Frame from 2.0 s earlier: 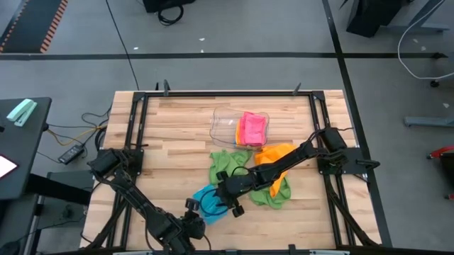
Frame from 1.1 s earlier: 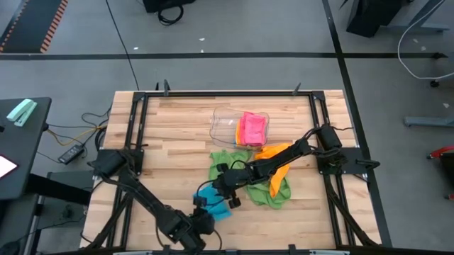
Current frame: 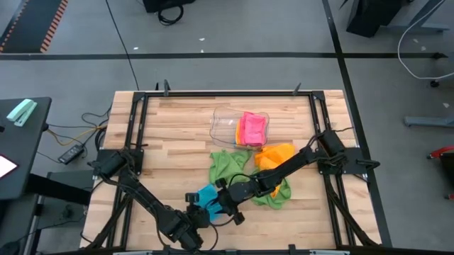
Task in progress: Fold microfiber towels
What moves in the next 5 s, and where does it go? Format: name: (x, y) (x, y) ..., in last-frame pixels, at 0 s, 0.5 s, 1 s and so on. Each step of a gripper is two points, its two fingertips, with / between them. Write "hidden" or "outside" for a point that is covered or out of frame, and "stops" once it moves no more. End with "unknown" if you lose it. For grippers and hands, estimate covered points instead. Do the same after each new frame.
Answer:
blue microfiber towel: (210, 203) (210, 202) (210, 200) (208, 199) (207, 198) (207, 198) (207, 198) (207, 199) (207, 199) (214, 212) (219, 215)
robot's right gripper: (214, 212)/(211, 204) (214, 208)/(211, 200) (213, 206)/(211, 198) (213, 205)/(210, 197) (222, 222)/(215, 212) (220, 211)/(211, 203) (220, 208)/(211, 202) (218, 206)/(212, 202) (217, 208)/(215, 206) (224, 221)/(222, 219) (226, 220)/(225, 217)

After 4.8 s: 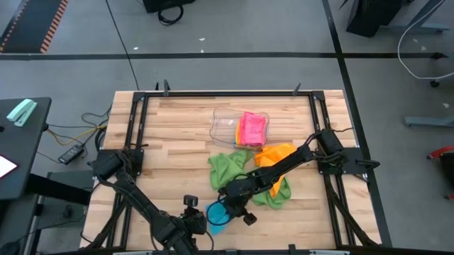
blue microfiber towel: (219, 216) (219, 214) (221, 213) (223, 211) (221, 208) (221, 205) (223, 200) (223, 200) (226, 198) stops
robot's left gripper: (202, 212)/(202, 215) (208, 212)/(208, 214) (211, 211)/(210, 213) (216, 211)/(216, 213) (214, 213)/(213, 215) (213, 213)/(213, 214) (208, 209)/(207, 210) (219, 209)/(219, 211) (222, 201)/(222, 203) stops
robot's right gripper: (227, 222)/(225, 219) (226, 219)/(225, 216) (226, 219)/(225, 217) (227, 215)/(226, 213) (226, 208)/(226, 205) (226, 203)/(226, 199) (228, 199)/(230, 191) (227, 197)/(230, 189) (227, 197)/(230, 189) (232, 198)/(234, 189) (233, 202)/(231, 191)

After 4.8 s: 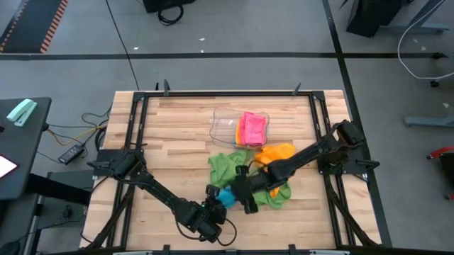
robot's right gripper: (234, 199)/(232, 189) (232, 207)/(229, 196) (228, 206)/(225, 195) (227, 208)/(224, 196) (226, 208)/(222, 196) (229, 208)/(225, 194) (230, 209)/(225, 195) (232, 208)/(225, 198) (231, 207)/(222, 196) (233, 200)/(221, 195) (232, 195)/(220, 192)

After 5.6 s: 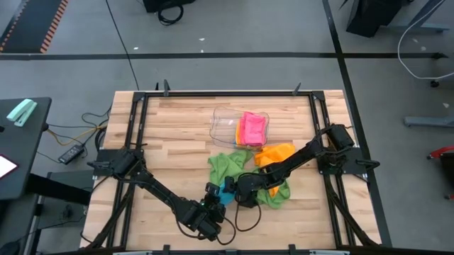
blue microfiber towel: (226, 193) (222, 193) (220, 192) (219, 192) (222, 196) (224, 197) (227, 187) (230, 162) (233, 136) (235, 114) (234, 115)
robot's left gripper: (220, 197)/(219, 200) (212, 204)/(212, 208) (211, 194)/(211, 208) (214, 186)/(216, 199) (218, 189)/(218, 199) (218, 191)/(218, 196) (220, 179)/(219, 183) (225, 146)/(225, 150) (229, 123)/(229, 127) (229, 121)/(230, 124) (228, 126)/(230, 128)
robot's right gripper: (229, 194)/(223, 192) (227, 195)/(224, 192) (224, 196)/(222, 191) (224, 197)/(222, 192) (225, 202)/(223, 197) (229, 203)/(225, 194) (247, 195)/(243, 183) (256, 179)/(256, 166) (257, 169)/(258, 157) (259, 165)/(260, 153) (259, 165)/(260, 152)

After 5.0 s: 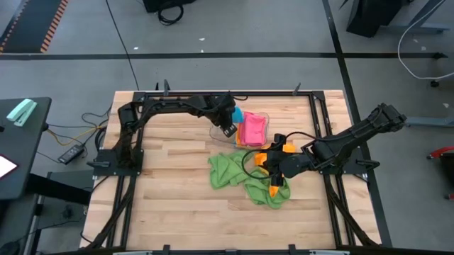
blue microfiber towel: (234, 115) (232, 122) (230, 128) (233, 131) (237, 129) (240, 125) (242, 124) (243, 123) stops
robot's left gripper: (228, 126)/(230, 128) (223, 126)/(223, 129) (221, 126)/(220, 129) (228, 125)/(226, 128) (228, 125)/(227, 128) (233, 124)/(232, 126) (235, 121)/(234, 125) (231, 116)/(226, 126) (236, 108)/(232, 119) (246, 113)/(243, 127) (245, 114)/(242, 126)
robot's right gripper: (259, 165)/(260, 152) (250, 150)/(253, 138) (243, 135)/(245, 125) (239, 134)/(242, 122) (232, 133)/(238, 118) (233, 130)/(239, 116) (235, 127)/(239, 118) (239, 124)/(240, 120) (248, 126)/(249, 122) stops

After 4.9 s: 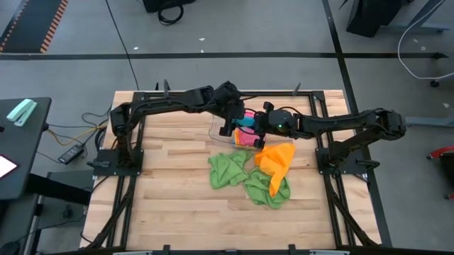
blue microfiber towel: (245, 121) (245, 121) (241, 123) (232, 115) (231, 122) (231, 130) (228, 129) hidden hidden hidden hidden
robot's left gripper: (245, 114)/(242, 126) (244, 117)/(243, 124) (233, 117)/(232, 121) (226, 116)/(226, 119) (224, 122)/(224, 125) (224, 130)/(225, 132) (224, 130)/(224, 133) (228, 117)/(228, 120) (225, 119)/(224, 121) (225, 120)/(223, 125) (226, 125)/(222, 132)
robot's right gripper: (245, 124)/(246, 120) (245, 125)/(246, 121) (246, 130)/(249, 121) (249, 130)/(252, 119) (249, 130)/(252, 119) (248, 131)/(251, 120) stops

